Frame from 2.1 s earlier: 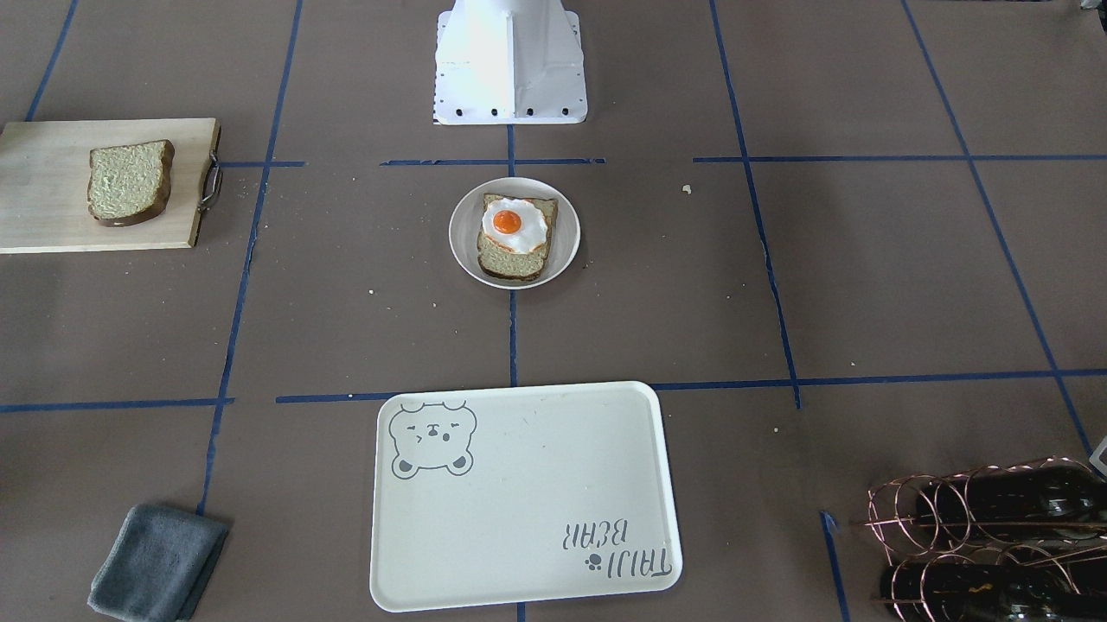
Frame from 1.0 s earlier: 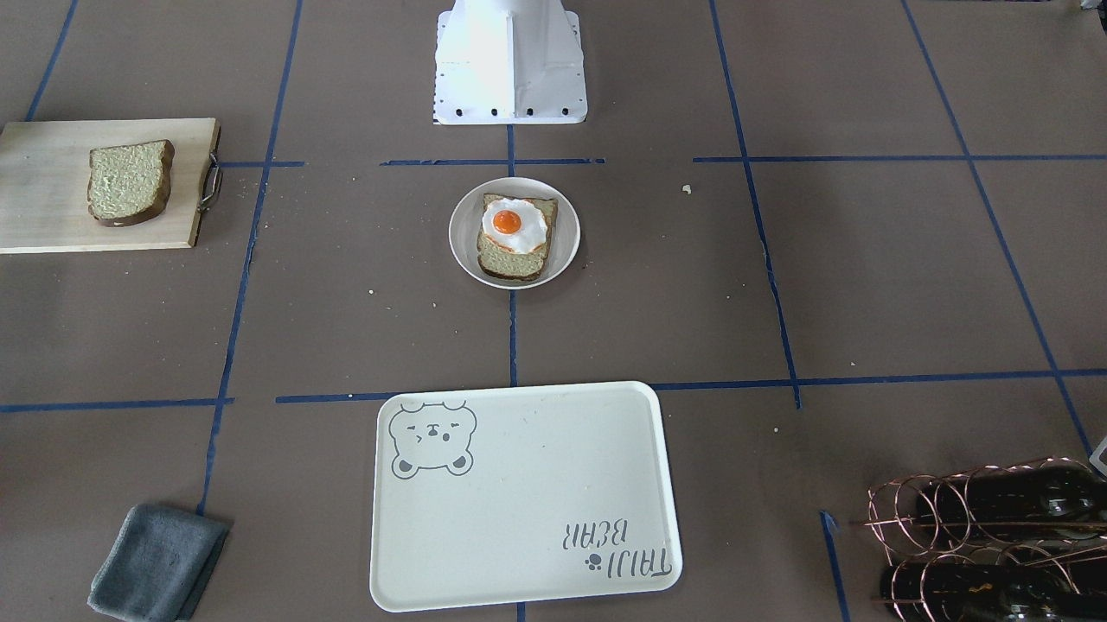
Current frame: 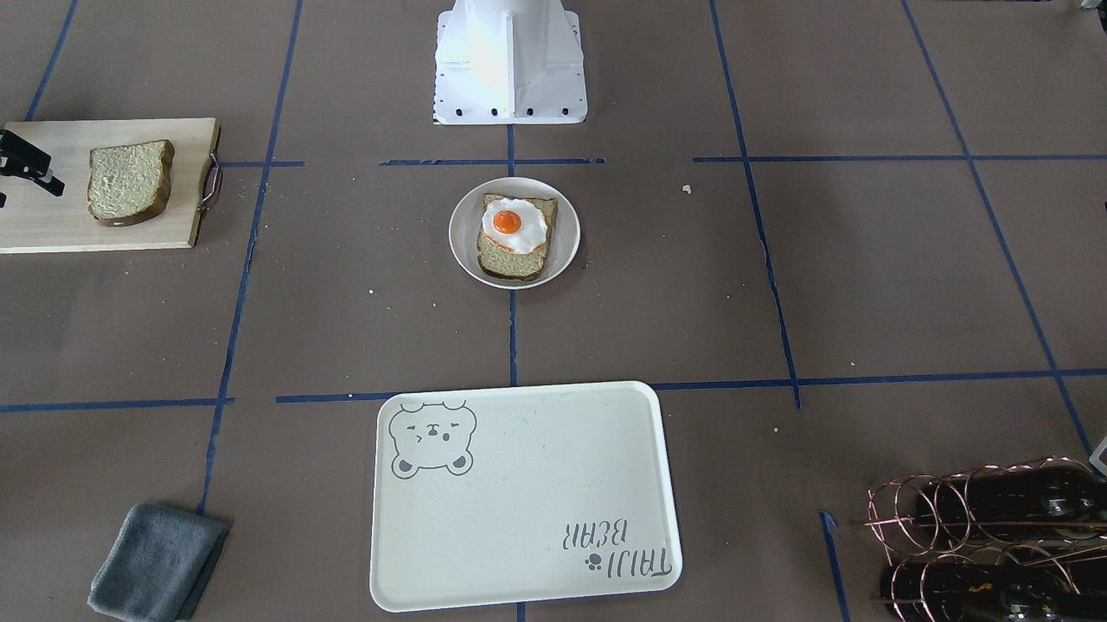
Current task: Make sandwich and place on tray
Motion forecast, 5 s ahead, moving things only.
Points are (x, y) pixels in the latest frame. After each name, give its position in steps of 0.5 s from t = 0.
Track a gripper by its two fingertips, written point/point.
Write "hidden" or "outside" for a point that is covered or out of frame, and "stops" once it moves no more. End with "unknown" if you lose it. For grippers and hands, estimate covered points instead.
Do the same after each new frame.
plain bread slice: (130, 181) (130, 181) (130, 181) (139, 182) (156, 184) (173, 186) (270, 192) (391, 199) (510, 206) (515, 210) (517, 224)
robot's right gripper: (73, 188)/(22, 198) (113, 183)/(70, 191) (114, 187)/(75, 193) (109, 189)/(87, 193) (107, 185)/(103, 186) (126, 174)/(123, 175) (211, 204)/(209, 205) (365, 216)/(364, 216) (474, 199)/(472, 200) (482, 203)/(481, 203) (484, 211)/(480, 212)

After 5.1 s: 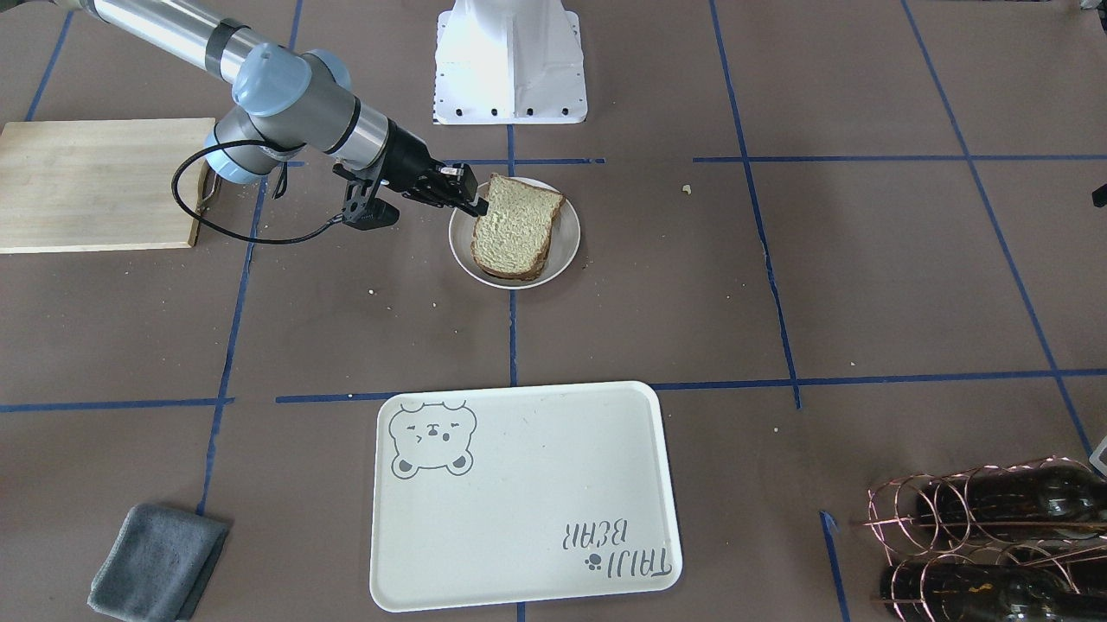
plain bread slice: (517, 226) (517, 226) (517, 226) (517, 226) (517, 226) (517, 227) (509, 232) (501, 237) (497, 269) (507, 370) (516, 462)
round white plate: (514, 233) (514, 233) (514, 233) (514, 233) (514, 233) (513, 233) (507, 236) (501, 238) (498, 269) (506, 370) (512, 462)
bread slice with fried egg: (515, 237) (515, 237) (515, 237) (515, 237) (515, 237) (515, 237) (510, 241) (504, 244) (501, 275) (504, 372) (507, 462)
robot's left gripper: outside/(1086, 198) (993, 234)/(941, 206) (774, 217)/(728, 195) (611, 206)/(569, 199) (590, 218)/(564, 215) (583, 233)/(560, 230) (571, 242)/(556, 241) (556, 236)/(552, 236) (526, 242)/(523, 243) (517, 346)/(515, 348) (547, 410)/(545, 412)
robot's right gripper: (485, 212)/(478, 213) (438, 220)/(404, 224) (268, 248)/(232, 247) (150, 257)/(111, 260) (132, 257)/(92, 260) (131, 256)/(92, 259) (130, 255)/(91, 258) (130, 256)/(91, 258) (128, 254)/(88, 256) (106, 243)/(68, 246) (92, 233)/(56, 237)

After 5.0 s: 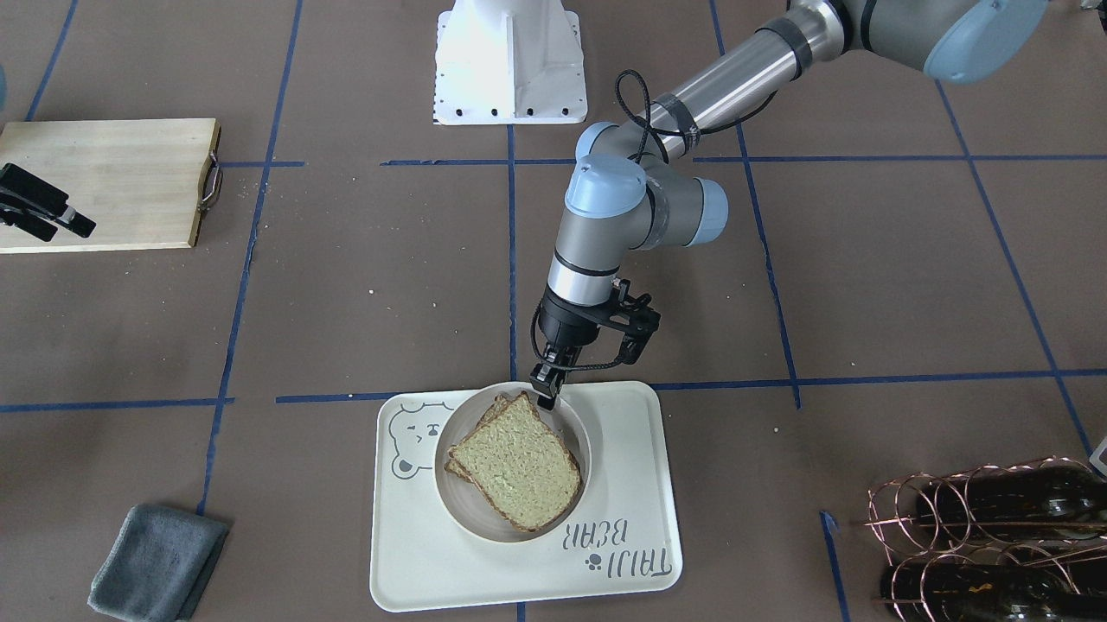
robot's left gripper: (546, 408)/(544, 411) (550, 412)/(542, 422) (575, 369)/(558, 385) (643, 291)/(620, 297) (823, 277)/(793, 273) (1103, 274)/(1062, 265) outside/(1101, 198) outside/(1088, 163) outside/(1077, 173) outside/(1091, 180) outside/(1100, 187)
robot's right gripper: (93, 233)/(57, 237) (88, 232)/(53, 236) (83, 234)/(48, 238) (55, 243)/(19, 246) outside outside outside stops

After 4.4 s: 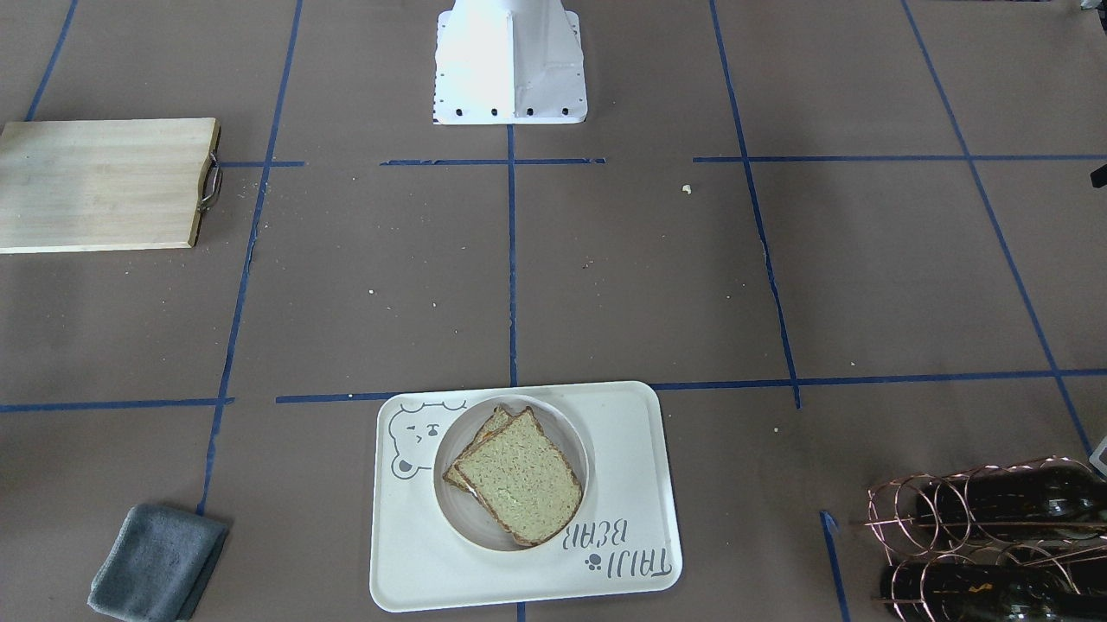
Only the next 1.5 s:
robot's left gripper: outside/(1088, 179) outside/(1099, 186) outside outside

